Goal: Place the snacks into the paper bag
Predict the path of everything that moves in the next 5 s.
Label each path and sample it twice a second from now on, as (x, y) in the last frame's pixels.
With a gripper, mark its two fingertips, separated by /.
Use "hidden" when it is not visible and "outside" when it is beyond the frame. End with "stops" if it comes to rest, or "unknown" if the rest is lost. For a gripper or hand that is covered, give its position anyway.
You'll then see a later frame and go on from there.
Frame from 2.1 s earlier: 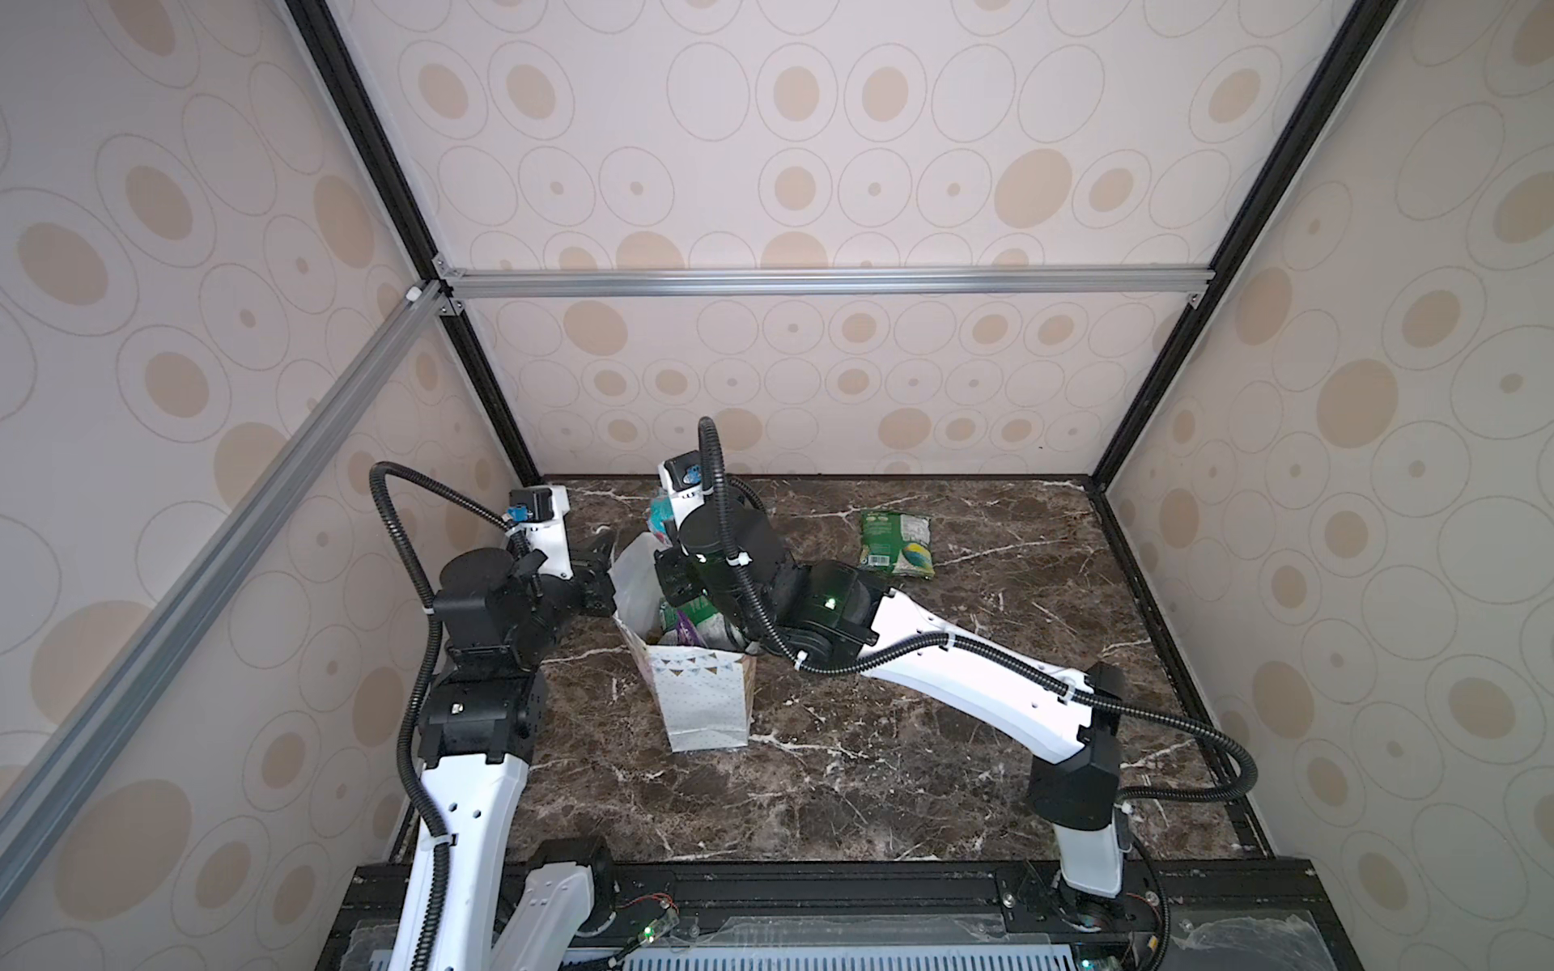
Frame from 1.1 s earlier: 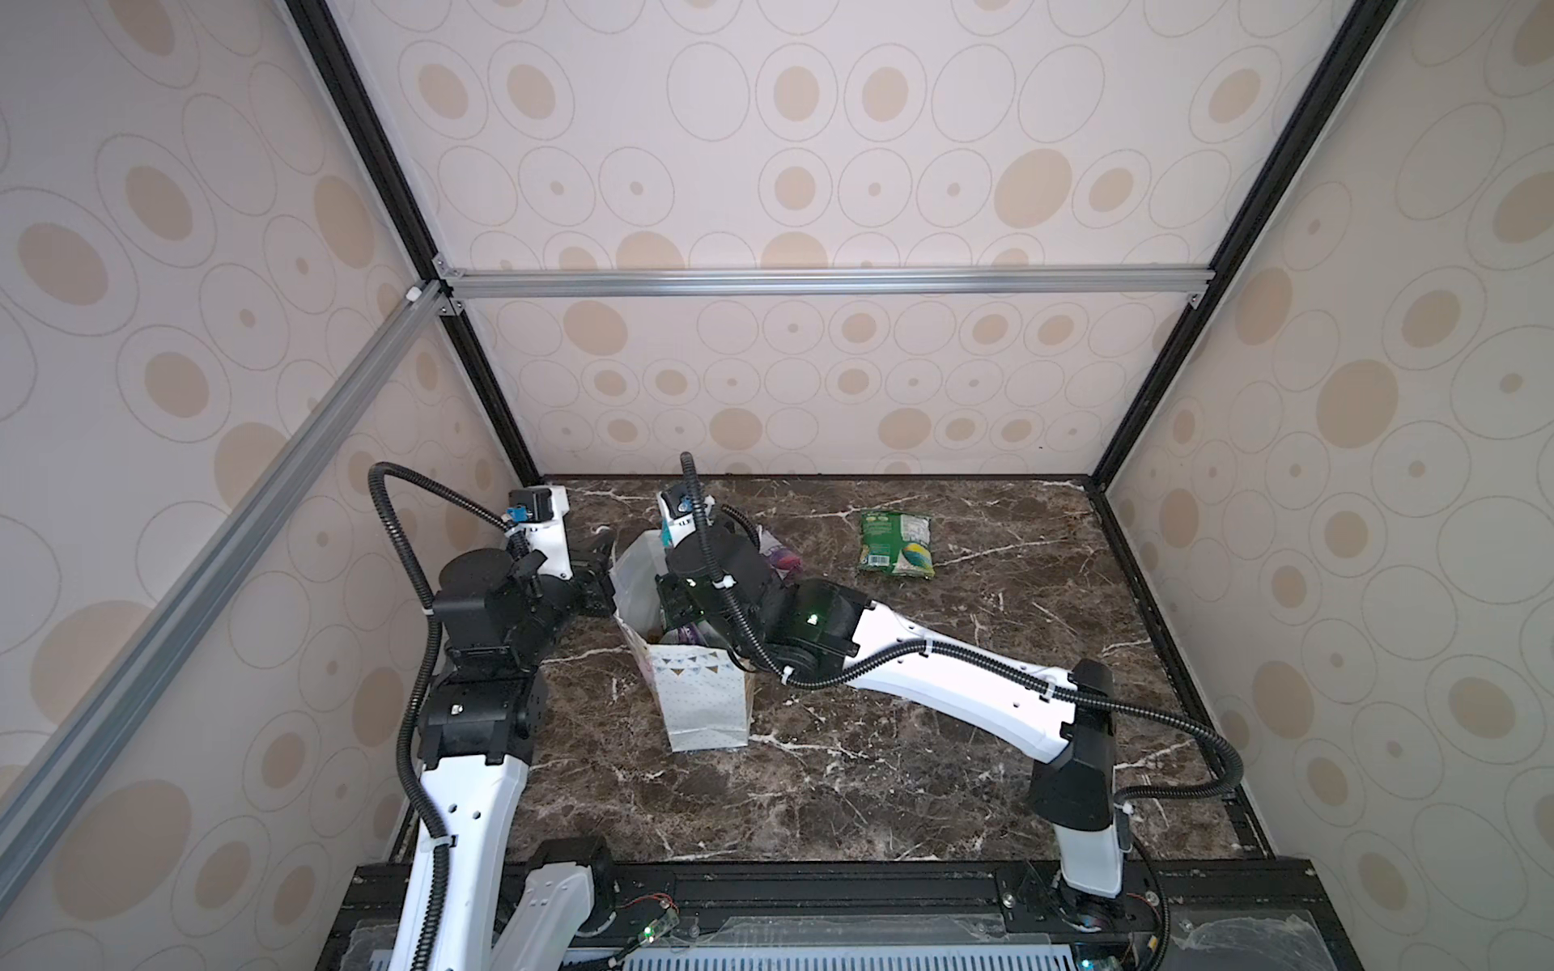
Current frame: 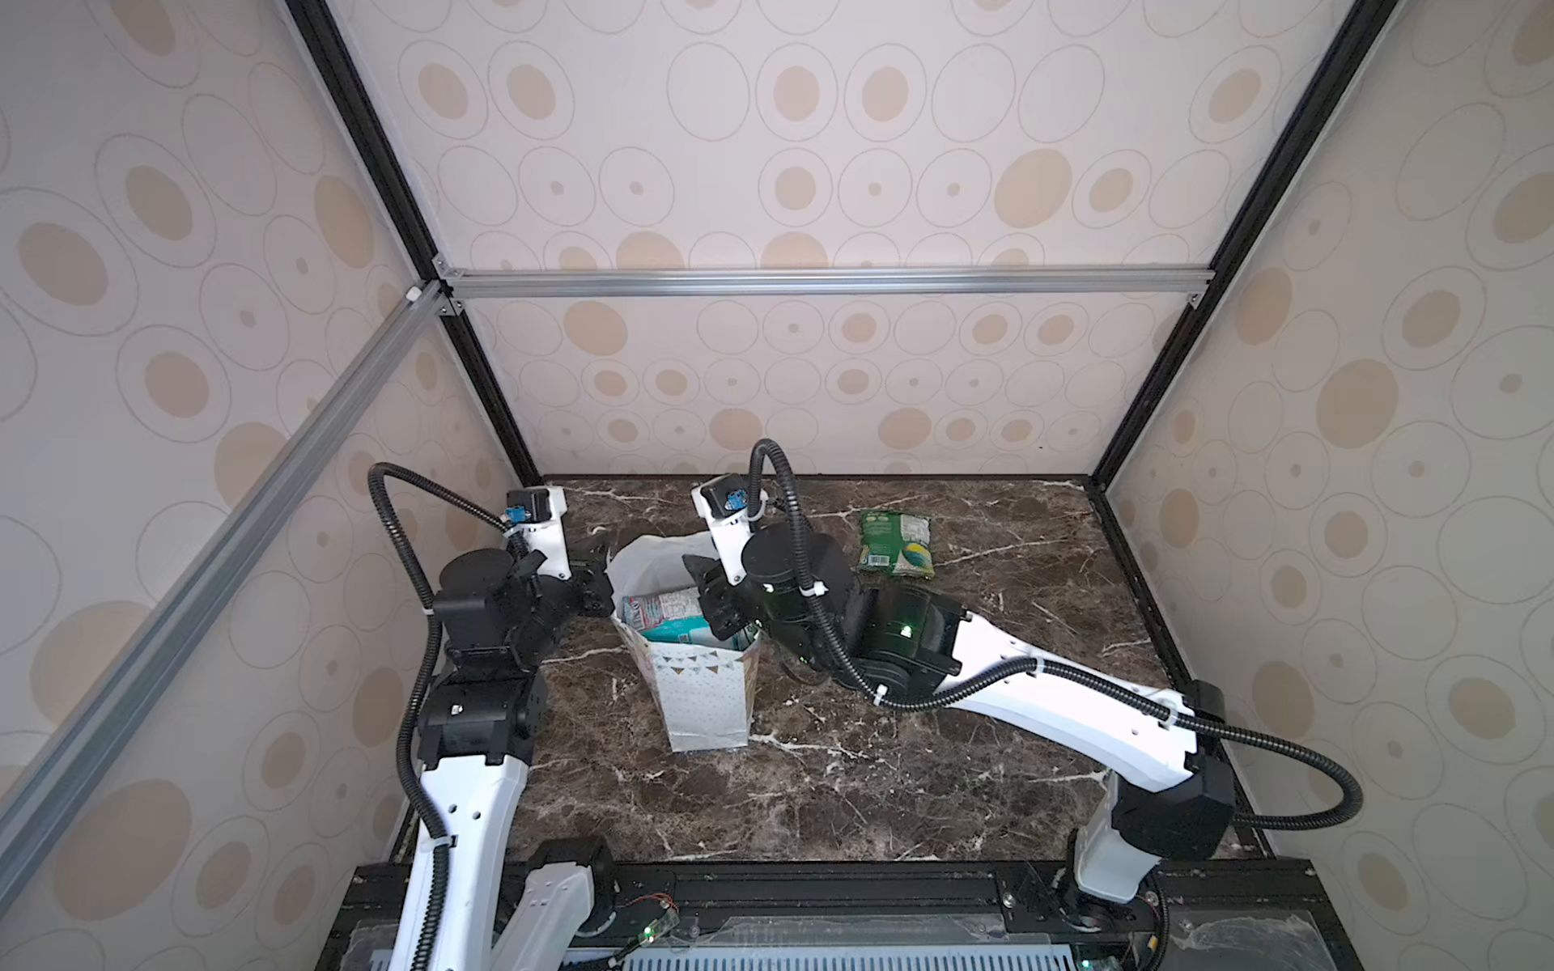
robot's right gripper: (685, 558)/(710, 543) (800, 553)/(825, 543) (890, 612)/(919, 608) (856, 629)/(884, 625) (812, 607)/(838, 608) (793, 575)/(817, 581) (787, 569)/(810, 577) (783, 564)/(805, 574) stops

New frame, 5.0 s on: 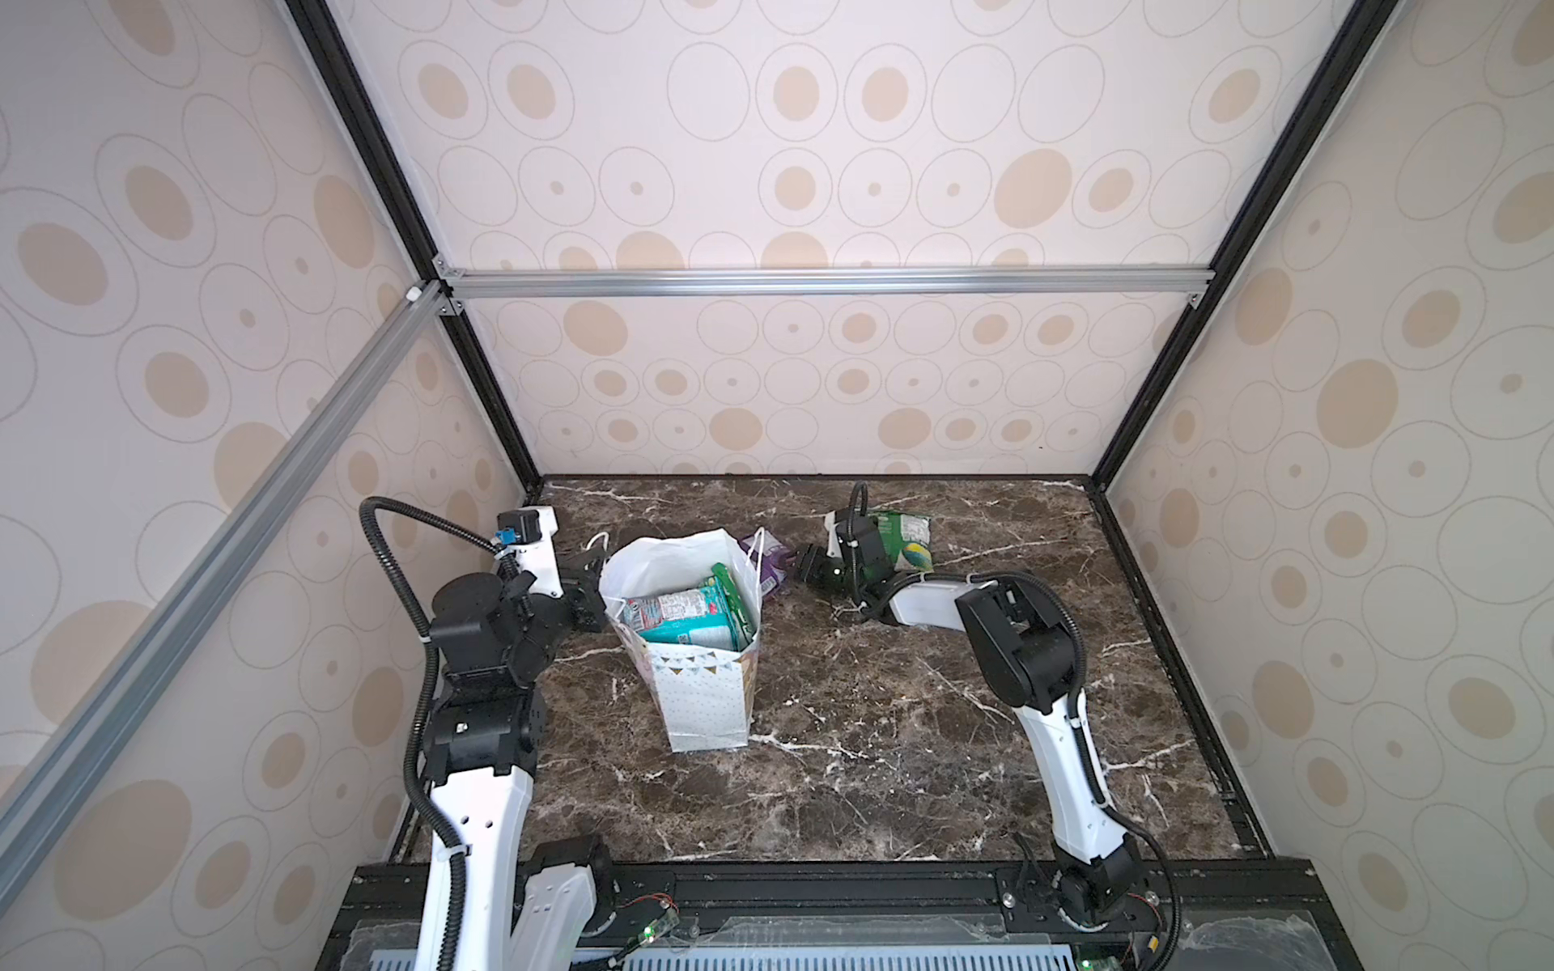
purple snack packet: (767, 563) (767, 563) (767, 563) (772, 568) (782, 576) (798, 580) (818, 576) (827, 568) (834, 555) (836, 536) (835, 519)
robot's right gripper: (779, 559)/(799, 570) (779, 558)/(795, 567) (784, 557)/(790, 560) (792, 559)/(792, 559) (806, 569)/(806, 569) (820, 557)/(820, 557) (833, 556)/(833, 556) (840, 549)/(840, 549) (850, 536)/(850, 536) (852, 526)/(852, 526) (850, 501)/(850, 501)

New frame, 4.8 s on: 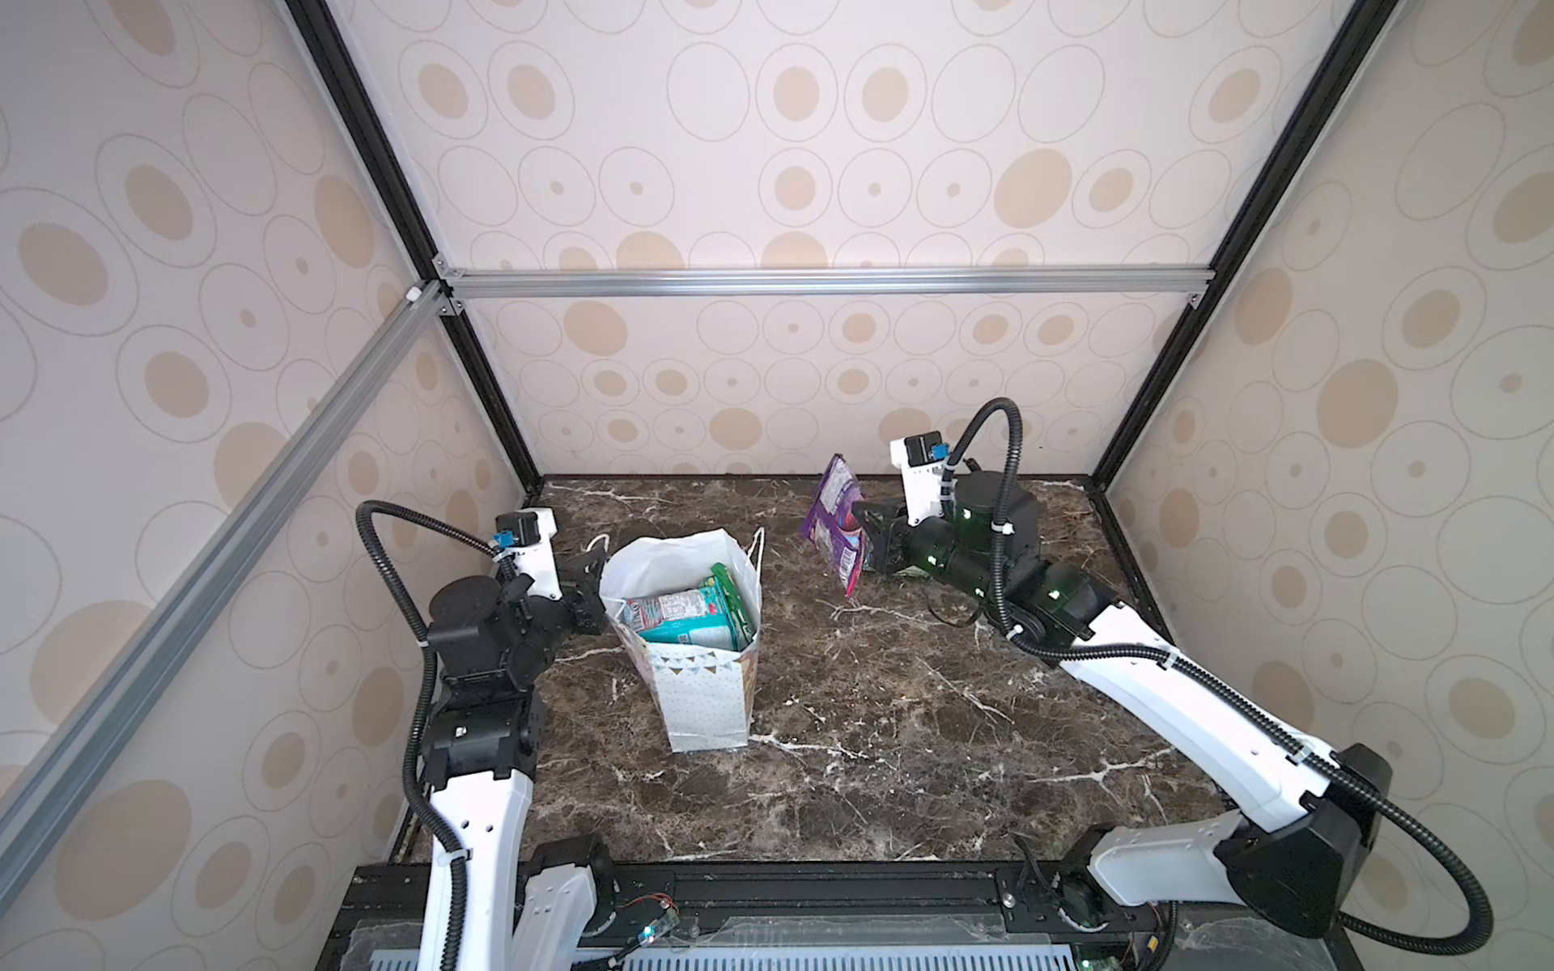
purple snack packet: (838, 524) (823, 505) (804, 481) (761, 515) (718, 550) (689, 575) (682, 585) (675, 590) (671, 598) (683, 607) (695, 612)
robot's right gripper: (853, 506)/(853, 506) (834, 492)/(834, 492) (823, 463)/(823, 463) (777, 469)/(777, 469) (705, 524)/(705, 524) (688, 550)/(688, 550) (685, 556)/(685, 556) (676, 566)/(676, 566) (668, 579)/(668, 579) (690, 580)/(690, 580) (695, 578)/(714, 557)

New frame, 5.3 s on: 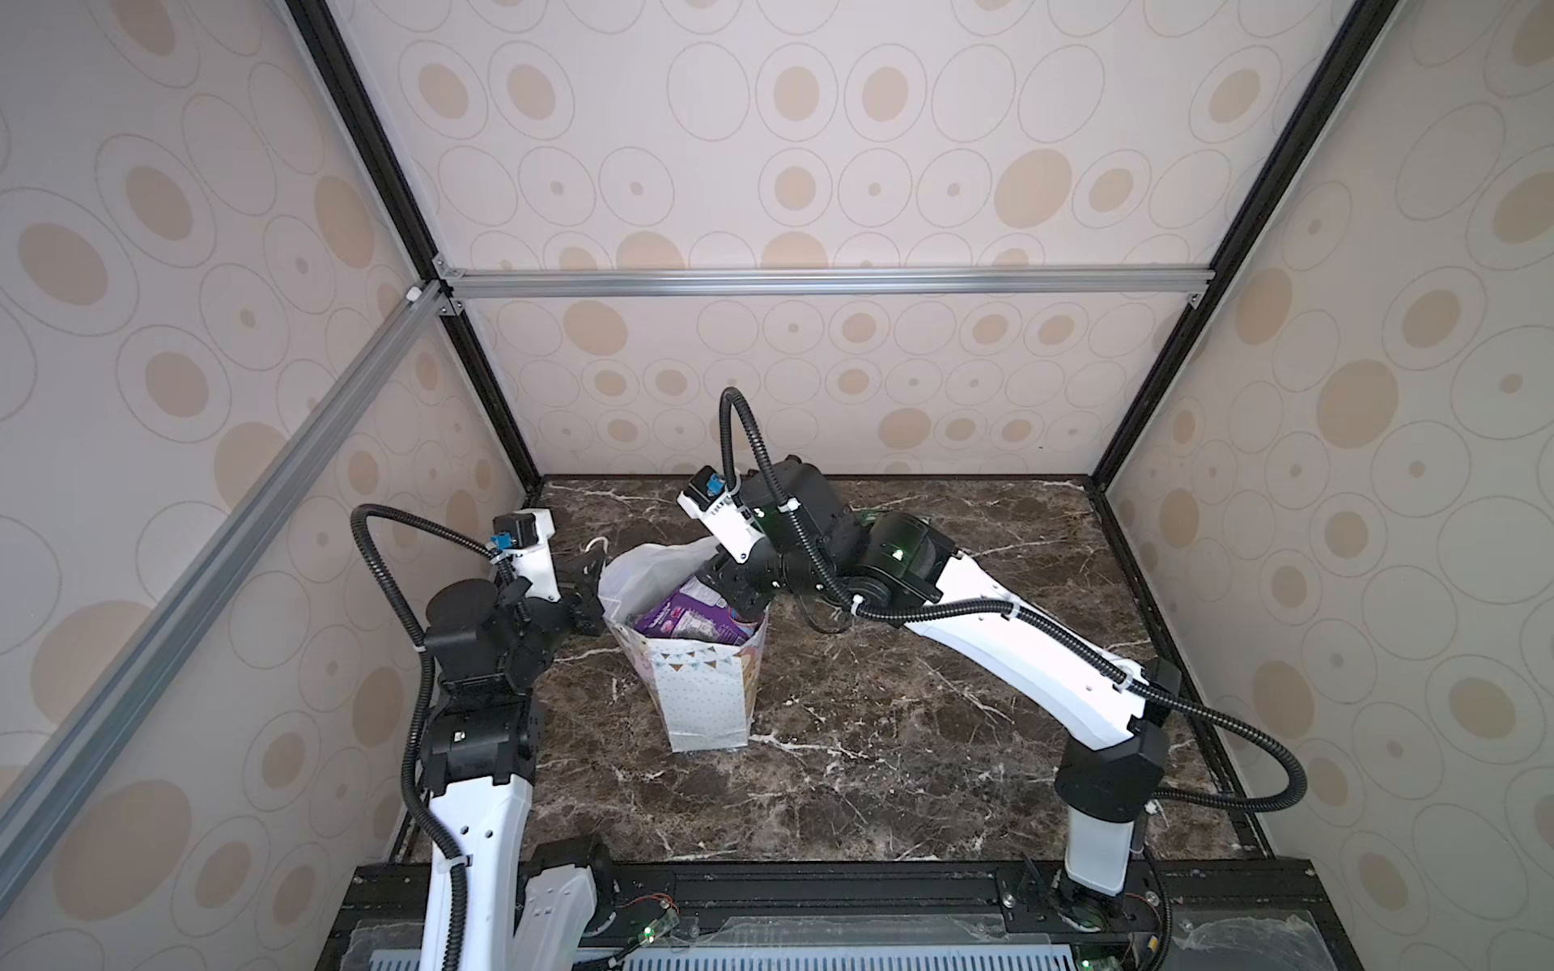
robot's right gripper: (697, 574)/(716, 554) (761, 568)/(783, 546) (913, 574)/(943, 564) (946, 590)/(979, 593) (937, 581)/(968, 587) (923, 566)/(954, 574) (916, 570)/(947, 574) (910, 570)/(941, 571) (904, 571)/(934, 569) (899, 573)/(926, 572) (905, 576)/(922, 576)

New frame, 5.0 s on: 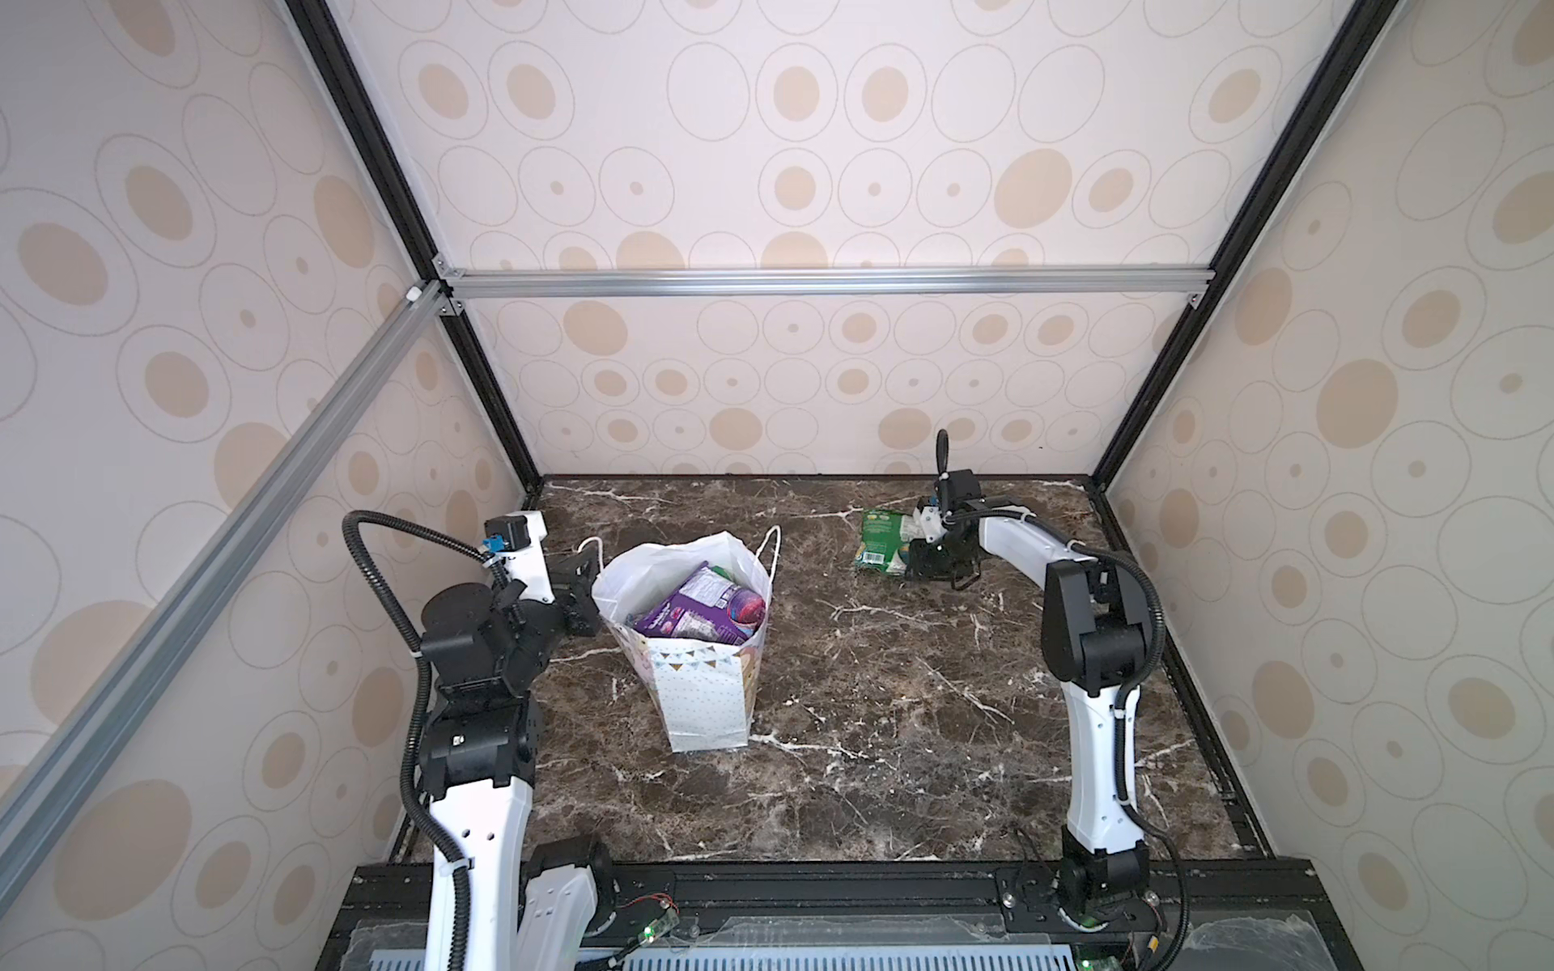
green and yellow snack packet: (891, 544) (891, 541) (895, 541) (907, 541) (917, 543) (924, 551) (916, 549) (903, 515) (876, 486) (835, 473) (767, 473)
robot's right gripper: (904, 576)/(922, 576) (911, 577)/(913, 577) (916, 585)/(916, 585) (925, 575)/(925, 575) (933, 556)/(933, 556) (933, 550)/(933, 550) (923, 536)/(923, 536) (913, 500)/(913, 500) (890, 469)/(890, 469) (848, 455)/(848, 455) (792, 453)/(792, 453)

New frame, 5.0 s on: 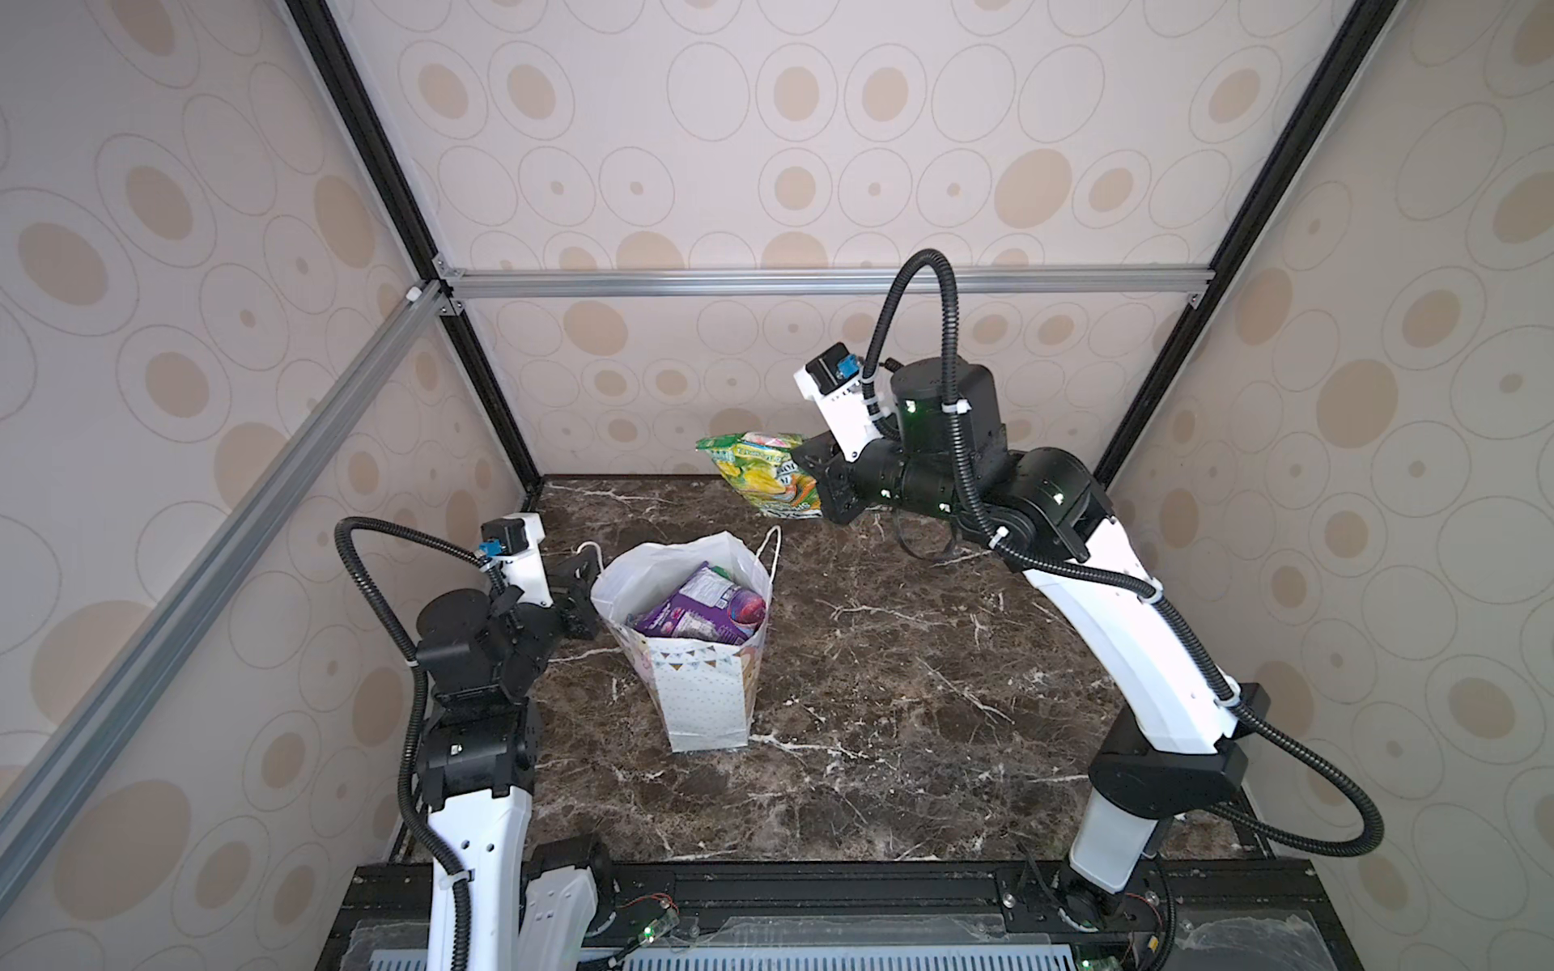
green and yellow snack packet: (767, 473) (716, 498) (677, 539) (670, 551) (672, 555) (668, 573) (676, 601) stops
robot's right gripper: (792, 453)/(792, 453) (744, 471)/(744, 471) (704, 517)/(704, 517) (690, 528)/(690, 528) (692, 530)/(692, 530) (694, 563)/(697, 559) (674, 563)/(688, 542) (695, 568)/(716, 543) (782, 576)/(824, 546) (760, 577)/(802, 555) (756, 555)/(756, 555)

